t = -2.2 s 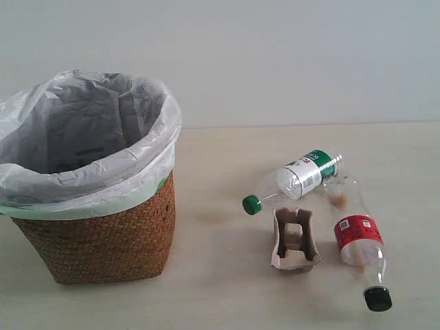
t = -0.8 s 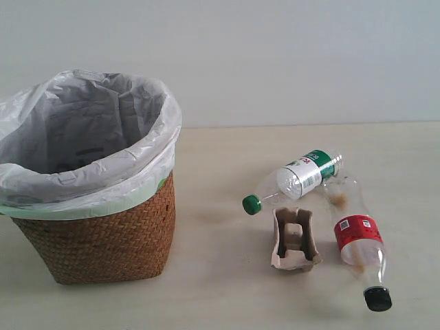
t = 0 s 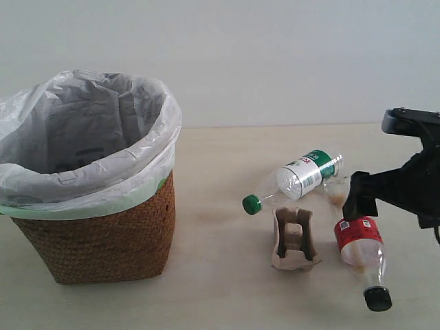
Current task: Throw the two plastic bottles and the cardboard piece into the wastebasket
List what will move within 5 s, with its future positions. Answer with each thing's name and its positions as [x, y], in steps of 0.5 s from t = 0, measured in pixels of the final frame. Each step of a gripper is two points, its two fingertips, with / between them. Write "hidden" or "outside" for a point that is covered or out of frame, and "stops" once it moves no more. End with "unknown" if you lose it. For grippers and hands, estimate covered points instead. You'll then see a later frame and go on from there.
clear plastic bottle with red label and black cap: [357, 234] [357, 234] [364, 233] [373, 218] [394, 151] [437, 41] [194, 114] [94, 161] [107, 177] stops
robot's right gripper: [348, 217]/[418, 224] [333, 222]/[395, 227] [332, 231]/[390, 233] [344, 231]/[378, 232] [356, 142]/[394, 143] [416, 35]/outside outside [148, 68]/[221, 77] [254, 132]/[319, 133] [252, 160]/[312, 163] [243, 183]/[300, 192]

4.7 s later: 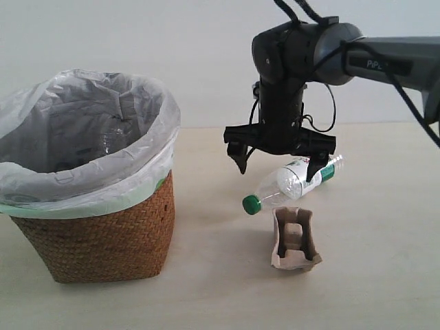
clear plastic bottle with green label and cap: [296, 179] [291, 177] [289, 177] [279, 160] [293, 108] [315, 47] [296, 27] [333, 17] [304, 29] [43, 136] [63, 148]
robot's right gripper: [247, 171]/[305, 178] [241, 184]/[296, 193] [253, 194]/[297, 198] [262, 187]/[285, 186] [275, 139]/[300, 136] [309, 57]/[340, 52] [253, 92]/[281, 87] [323, 58]/[355, 50] [282, 76]/[312, 74] outside/[149, 32] [188, 82]/[256, 78]

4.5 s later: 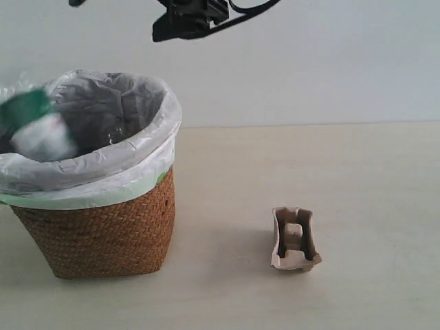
clear plastic bottle with green label and cap: [43, 136] [63, 148] [83, 160] [99, 169] [99, 169] [99, 169] [99, 169] [99, 172] [100, 181] stops
brown molded cardboard piece: [294, 239] [294, 239] [294, 239] [295, 239] [298, 240] [304, 194] [294, 126] [81, 34] [38, 171] stops
robot's right gripper: outside/[149, 32] [188, 82]/[256, 78] [246, 178]/[311, 165] [273, 246]/[341, 234] [271, 254]/[322, 243] [291, 230]/[307, 225] [320, 60]/[341, 54] outside/[120, 1] [94, 43]/[169, 70] [268, 79]/[269, 79] [382, 67]/[383, 66]

